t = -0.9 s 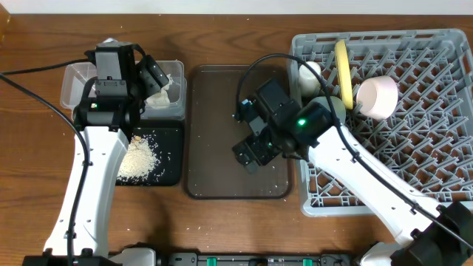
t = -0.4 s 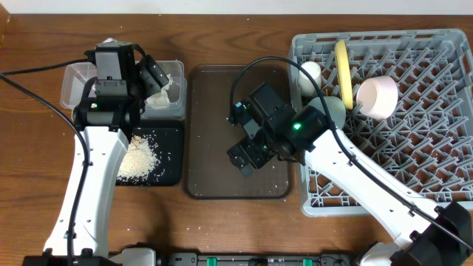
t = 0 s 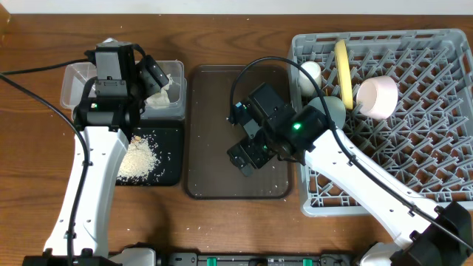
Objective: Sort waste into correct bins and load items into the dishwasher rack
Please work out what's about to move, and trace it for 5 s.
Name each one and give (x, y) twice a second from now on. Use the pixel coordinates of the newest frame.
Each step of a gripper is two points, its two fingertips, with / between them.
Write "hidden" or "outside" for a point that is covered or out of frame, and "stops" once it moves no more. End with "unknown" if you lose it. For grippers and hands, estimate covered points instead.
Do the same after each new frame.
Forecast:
robot's left gripper: (122, 89)/(153, 68) (122, 89)/(153, 68) (122, 89)/(153, 68) (122, 89)/(153, 68) (122, 89)/(153, 68) (122, 90)/(153, 69) (122, 90)/(153, 69) (122, 90)/(153, 69) (122, 90)/(153, 69) (122, 90)/(153, 69) (120, 101)/(151, 80)
robot's right gripper: (233, 161)/(261, 138) (233, 161)/(261, 138) (233, 161)/(261, 138) (231, 141)/(260, 115) (333, 102)/(383, 81) (360, 146)/(415, 131) (346, 148)/(391, 139) (336, 153)/(375, 146) stops

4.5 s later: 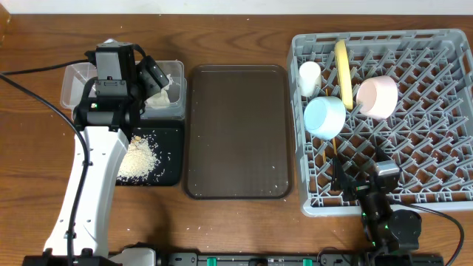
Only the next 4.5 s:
robot's left gripper: (122, 90)/(153, 69) (120, 101)/(151, 80) (103, 157)/(138, 137) (124, 152)/(151, 141) (140, 153)/(166, 145) (140, 153)/(173, 149) stops

